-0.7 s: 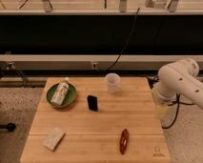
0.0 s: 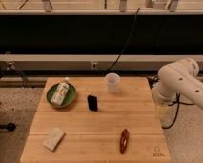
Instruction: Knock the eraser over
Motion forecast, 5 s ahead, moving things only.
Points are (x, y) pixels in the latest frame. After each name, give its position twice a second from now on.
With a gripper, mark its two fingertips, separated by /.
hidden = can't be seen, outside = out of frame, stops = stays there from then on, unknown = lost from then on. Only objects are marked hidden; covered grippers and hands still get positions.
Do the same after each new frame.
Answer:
robot's right gripper: (157, 118)/(151, 94) (157, 118)/(151, 94) (155, 117)/(149, 94) (151, 116)/(143, 93) (145, 118)/(136, 95) (139, 120)/(129, 98) (137, 121)/(126, 99) (134, 123)/(123, 101) (133, 123)/(121, 102) (131, 123)/(120, 102) (131, 123)/(119, 102)

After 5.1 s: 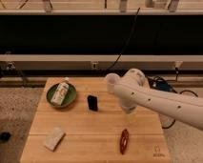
robot's right gripper: (131, 123)/(119, 102) (130, 123)/(117, 102) (128, 122)/(116, 102) (127, 122)/(115, 102) (126, 121)/(114, 102) (126, 121)/(113, 102) (122, 118)/(113, 105) (114, 112)/(109, 106) (108, 107)/(108, 106) (101, 106)/(100, 105) (95, 104)/(95, 103)

